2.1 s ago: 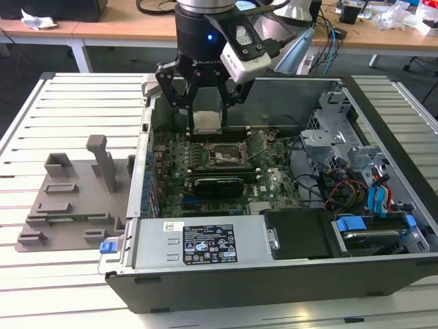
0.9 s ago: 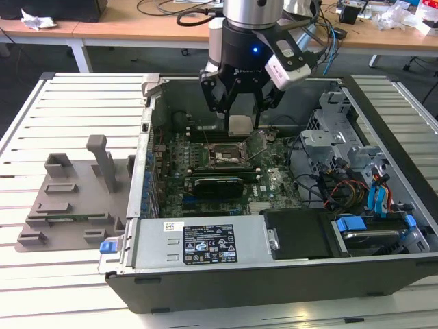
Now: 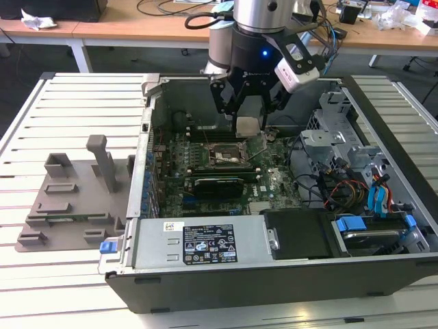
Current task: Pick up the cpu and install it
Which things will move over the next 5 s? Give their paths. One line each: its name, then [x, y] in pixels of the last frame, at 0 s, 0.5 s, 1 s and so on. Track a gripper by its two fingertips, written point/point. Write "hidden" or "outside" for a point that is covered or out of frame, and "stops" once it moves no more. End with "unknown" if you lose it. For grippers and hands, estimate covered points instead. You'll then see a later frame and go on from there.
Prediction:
gripper: [259, 128]/[235, 130] [262, 129]/[238, 131] [265, 131]/[241, 133] [265, 129]/[241, 130] [262, 127]/[238, 129] [261, 132]/[237, 133] [260, 136]/[237, 138] stops

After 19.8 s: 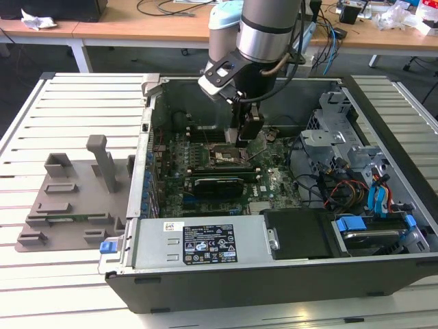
square silver CPU: [236, 136] [236, 138] [235, 137] [235, 138] [234, 140] [234, 142] [234, 143] [233, 143] [231, 144] stops
gripper: [239, 146]/[235, 131] [239, 147]/[235, 131] [238, 145]/[235, 130] [238, 147]/[234, 132] [238, 151]/[234, 136] [237, 152]/[234, 137] [237, 152]/[233, 137] [236, 152]/[232, 137] [234, 153]/[231, 139] stops

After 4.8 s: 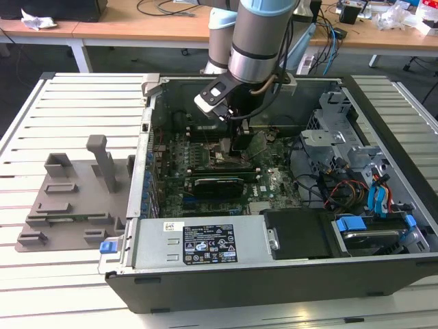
square silver CPU: [231, 145] [231, 147] [231, 148] [230, 149] [230, 150] [228, 151] stops
gripper: [233, 155]/[230, 140] [233, 156]/[229, 142] [233, 157]/[229, 143] [232, 158]/[229, 144] [232, 160]/[229, 145] [229, 161]/[226, 146] [228, 162]/[225, 148] stops

